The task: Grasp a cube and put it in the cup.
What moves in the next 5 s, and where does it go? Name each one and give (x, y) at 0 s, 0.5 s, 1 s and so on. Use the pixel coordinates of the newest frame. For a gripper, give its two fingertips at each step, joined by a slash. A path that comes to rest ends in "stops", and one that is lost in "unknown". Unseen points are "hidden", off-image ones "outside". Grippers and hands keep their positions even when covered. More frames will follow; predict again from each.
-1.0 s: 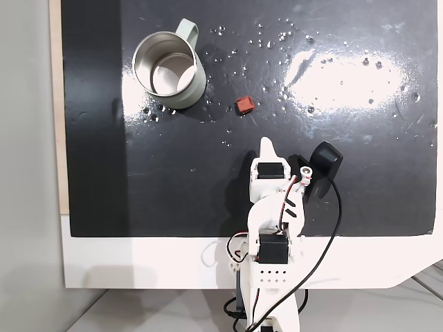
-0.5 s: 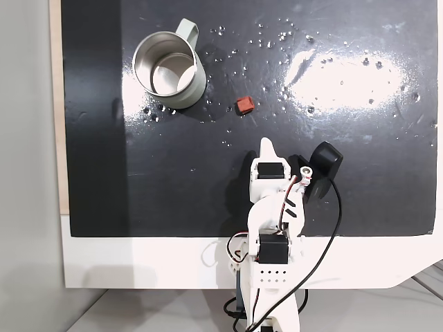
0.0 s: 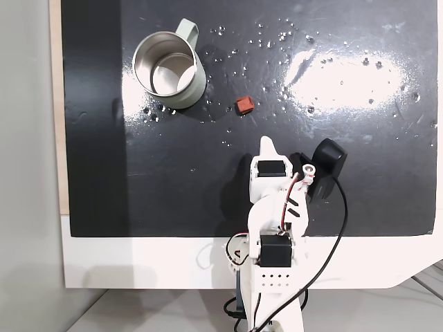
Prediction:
gripper: (269, 139)/(269, 139) (254, 117)/(254, 117) (247, 116)/(247, 116) (244, 117)/(244, 99) (248, 120)/(249, 92) (252, 120)/(254, 92) (253, 119)/(254, 92) (252, 118)/(254, 91) (250, 114)/(252, 96) (255, 110)/(256, 103) (254, 105)/(255, 97)

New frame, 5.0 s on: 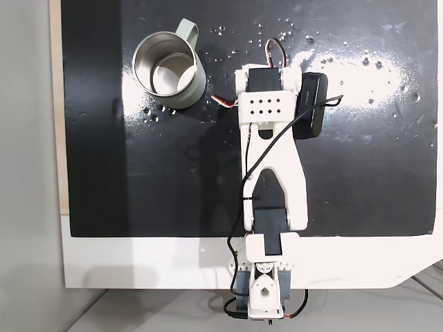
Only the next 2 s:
gripper: (254, 105)/(255, 97) (252, 96)/(253, 87) (235, 78)/(235, 69) (196, 56)/(194, 47) (176, 61)/(173, 53)

